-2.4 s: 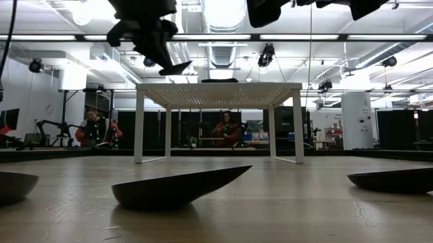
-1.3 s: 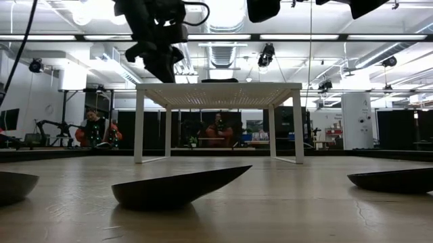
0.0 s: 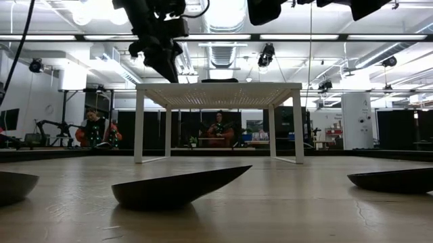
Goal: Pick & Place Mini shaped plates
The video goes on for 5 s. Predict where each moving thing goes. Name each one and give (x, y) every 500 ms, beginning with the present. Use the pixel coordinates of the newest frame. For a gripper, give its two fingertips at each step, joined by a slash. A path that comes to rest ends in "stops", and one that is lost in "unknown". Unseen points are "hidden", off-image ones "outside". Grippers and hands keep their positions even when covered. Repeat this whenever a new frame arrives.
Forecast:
dark teardrop-shaped mini plate: (401, 181) (401, 181) (401, 181) (401, 181) (400, 181) (398, 182) (396, 182) (396, 182) (397, 180) (399, 175) (381, 139)
robot's left gripper: (174, 82)/(173, 82) (176, 54)/(175, 53) (182, 7)/(181, 3) outside outside outside outside outside outside outside outside
robot's right gripper: outside outside (306, 48)/(306, 48) (379, 104)/(379, 116) (408, 129)/(410, 140) outside (429, 172)/(430, 181) (412, 173)/(414, 181) (420, 173)/(421, 180) (403, 177)/(403, 177) (381, 155)/(381, 155)

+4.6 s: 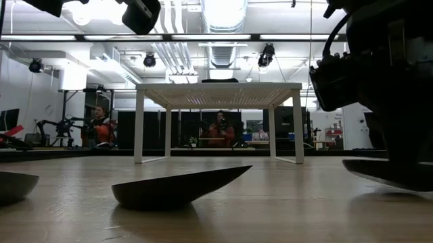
dark teardrop-shaped mini plate: (399, 174) (375, 128) (310, 80) (283, 58) (279, 53) (280, 56) (280, 56) (276, 51) (265, 54) (228, 57) (191, 59)
robot's left gripper: outside outside outside (218, 23)/(211, 18) (238, 27)/(231, 21) (246, 47)/(240, 44) (244, 50)/(239, 48) (239, 50)/(239, 50) (237, 53)/(237, 53) (216, 65)/(216, 65) (160, 53)/(160, 53)
robot's right gripper: (400, 177)/(400, 177) (366, 144)/(366, 144) (300, 88)/(300, 88) (275, 75)/(275, 75) (272, 71)/(272, 71) (276, 74)/(276, 74) (276, 72)/(276, 72) (274, 64)/(274, 64) (270, 64)/(271, 70) (270, 48)/(275, 78) (268, 60)/(268, 87)

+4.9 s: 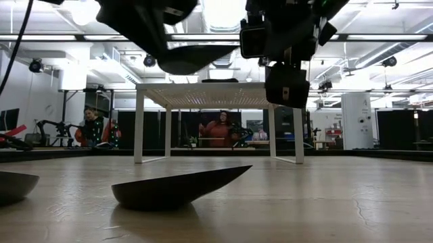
dark teardrop-shaped mini plate: (194, 59) (183, 61) (172, 64) (173, 68) (173, 72) (176, 70) hidden hidden hidden hidden hidden
robot's left gripper: (166, 60)/(166, 60) (159, 41)/(159, 41) (154, 64)/(154, 64) (157, 53)/(157, 53) (154, 73)/(154, 73) (159, 71)/(159, 71) (164, 79)/(164, 79) (166, 82)/(165, 83) (161, 81)/(158, 83) (156, 79)/(154, 81) (155, 82)/(155, 82)
robot's right gripper: (266, 57)/(267, 85) (278, 65)/(275, 92) (276, 60)/(270, 85) (262, 57)/(257, 82) (249, 50)/(245, 75) (249, 49)/(245, 74) (251, 48)/(247, 72) (252, 48)/(247, 71) (253, 48)/(248, 71) (255, 50)/(250, 72) (255, 51)/(250, 74)

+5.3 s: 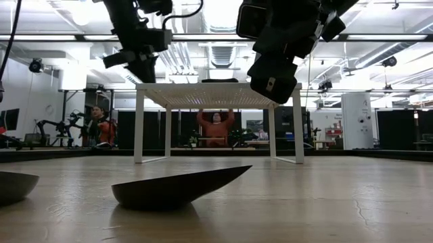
robot's left gripper: (151, 86)/(151, 86) (156, 89)/(156, 89) (159, 88)/(159, 88) (162, 77)/(162, 77) (169, 79)/(169, 79) (168, 80)/(168, 80) (170, 80)/(170, 80) (172, 59)/(172, 58) (165, 21)/(160, 13) outside outside
robot's right gripper: (255, 53)/(250, 74) (252, 56)/(248, 75) (253, 56)/(249, 75) (254, 58)/(250, 77) (254, 66)/(251, 81) (254, 67)/(251, 82) (254, 67)/(251, 82) (254, 66)/(253, 80) (253, 77)/(255, 94) (208, 101)/(215, 121) (209, 170)/(220, 185)

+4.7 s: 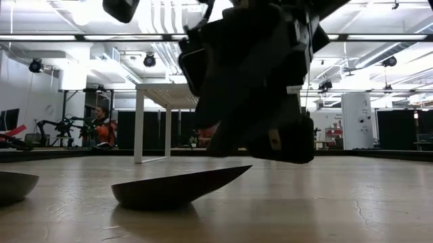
dark teardrop-shaped mini plate: (173, 188) (165, 188) (156, 188) (150, 188) (150, 188) (150, 188) (150, 188) (147, 189) (149, 187) (157, 159) (169, 115)
robot's right gripper: (199, 124)/(209, 145) (208, 176)/(218, 189) (193, 164)/(205, 179) (184, 158)/(195, 172) (180, 163)/(191, 176) (180, 169)/(192, 183) (178, 170)/(191, 184) (177, 173)/(190, 186) (179, 176)/(189, 186) (180, 176)/(180, 176) (206, 140)/(206, 140)

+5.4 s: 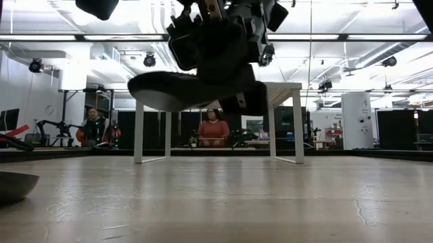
dark teardrop-shaped mini plate: (186, 90) (190, 80) (187, 63) (184, 62) (169, 52) (158, 47) (154, 50) (149, 53) (147, 54) (145, 54) (141, 62)
robot's left gripper: outside outside outside (142, 9)/outside (140, 22)/(121, 7) (132, 46)/(115, 37) (143, 36)/(128, 27) (147, 44)/(134, 34) (149, 44)/(142, 38) (139, 40)/(139, 40) (136, 53)/(136, 53)
robot's right gripper: (198, 103)/(198, 103) (207, 94)/(208, 95) (203, 76)/(203, 76) (198, 76)/(198, 76) (194, 66)/(194, 66) (169, 61)/(170, 61) (168, 69)/(168, 69) (161, 68)/(161, 68) (160, 68)/(160, 68) (157, 61)/(158, 62) (159, 18)/(164, 40)

